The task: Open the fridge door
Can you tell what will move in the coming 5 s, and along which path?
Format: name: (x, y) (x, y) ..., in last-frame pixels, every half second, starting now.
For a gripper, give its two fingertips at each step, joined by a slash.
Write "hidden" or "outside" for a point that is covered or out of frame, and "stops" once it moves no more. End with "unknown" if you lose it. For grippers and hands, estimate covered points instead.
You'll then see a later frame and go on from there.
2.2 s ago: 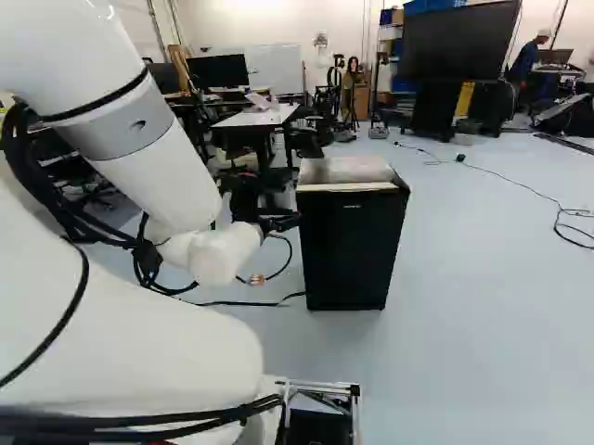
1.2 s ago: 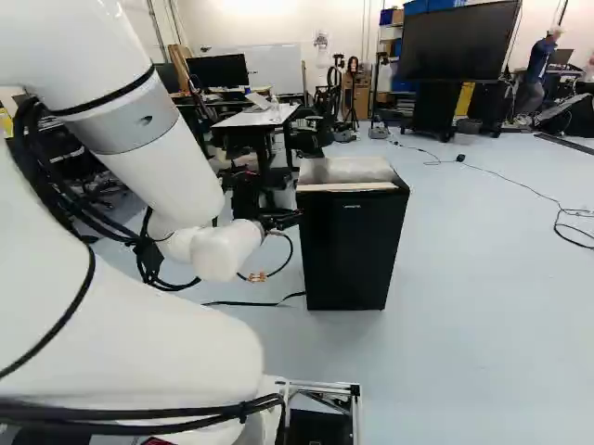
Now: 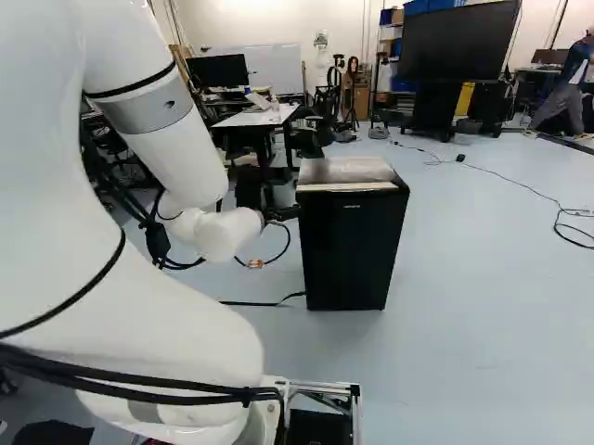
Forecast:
robot's right gripper: (258, 204)/(297, 206) (259, 201)/(297, 206) (258, 196)/(295, 204) (257, 188)/(293, 197) (261, 189)/(295, 198) (267, 193)/(298, 203) (273, 197)/(302, 208) (279, 198)/(306, 211) (283, 196)/(308, 211) (284, 194)/(308, 211) (284, 200)/(306, 215)

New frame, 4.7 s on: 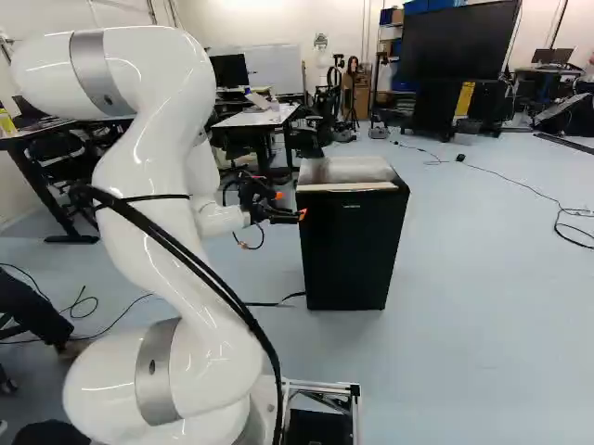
robot's right gripper: (284, 196)/(307, 212) (284, 201)/(307, 216) (286, 201)/(308, 217) (287, 200)/(309, 217) (289, 200)/(310, 217) (294, 201)/(314, 219) (294, 201)/(314, 219) (296, 202)/(315, 221) (298, 204)/(316, 223) (302, 207)/(318, 228) (305, 210)/(319, 233)

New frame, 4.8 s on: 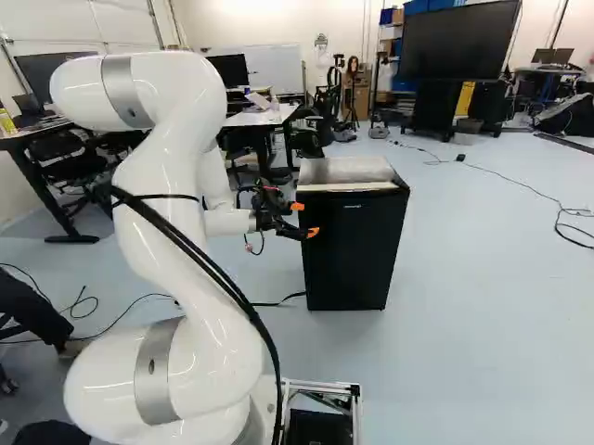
robot's right gripper: (305, 209)/(320, 232) (299, 211)/(314, 234) (289, 209)/(304, 231) (288, 205)/(303, 227) (292, 203)/(306, 225) (297, 204)/(311, 227) (297, 212)/(311, 236) (297, 212)/(310, 235) (294, 209)/(307, 232) (293, 206)/(306, 229) (294, 203)/(307, 226)

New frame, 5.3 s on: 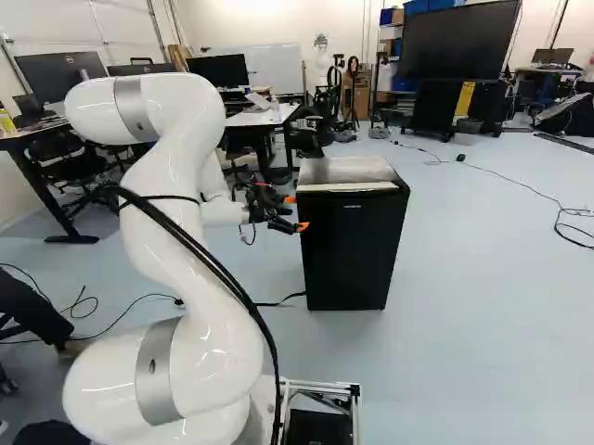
black mini fridge door: (350, 249) (351, 254) (352, 258) (355, 263) (358, 268) (360, 270) (360, 270) (360, 270) (360, 270) (363, 272) (367, 275)
robot's right gripper: (297, 202)/(309, 226) (302, 208)/(313, 233) (304, 221)/(313, 247) (306, 235)/(315, 264) (311, 246)/(317, 278) (311, 247)/(318, 278) (311, 246)/(317, 279) (298, 241)/(306, 272) (304, 231)/(309, 262) (321, 231)/(323, 263) (338, 236)/(337, 270)

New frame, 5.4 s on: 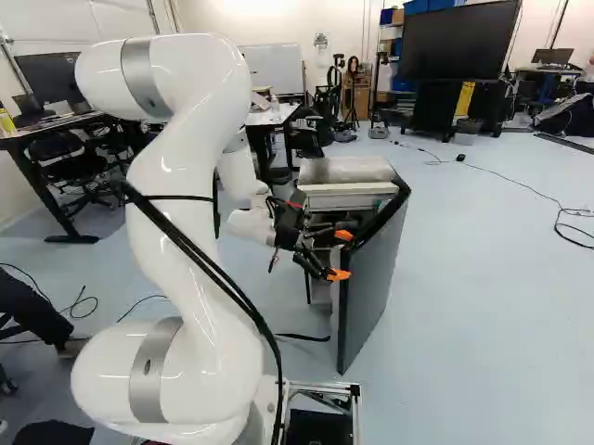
black mini fridge door: (369, 277) (380, 281) (391, 286) (407, 288) (420, 289) (425, 289) (430, 289) stops
robot's right gripper: (353, 241)/(349, 277) (373, 247)/(366, 285) (396, 252)/(384, 291) (420, 257)/(403, 298) (447, 263)/(423, 304) (474, 270)/(445, 310) (463, 262)/(443, 305) (439, 241)/(438, 284) (412, 229)/(425, 267) (381, 223)/(404, 253) (362, 221)/(390, 246)

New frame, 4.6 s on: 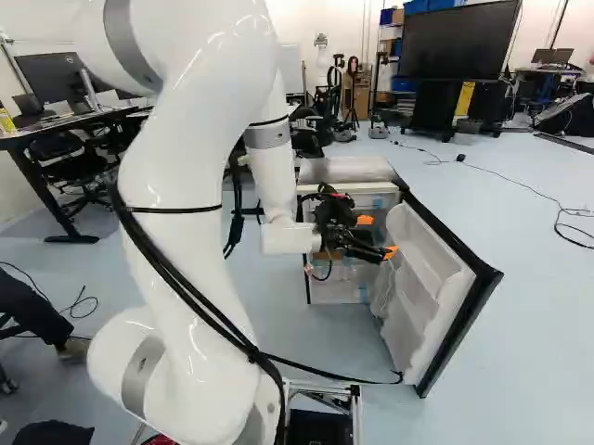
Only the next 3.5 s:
robot's right gripper: (374, 222)/(399, 251) (362, 220)/(389, 246) (355, 217)/(384, 241) (340, 211)/(371, 232) (315, 205)/(350, 221) (287, 204)/(325, 214) (268, 208)/(307, 212) (257, 212)/(298, 213)

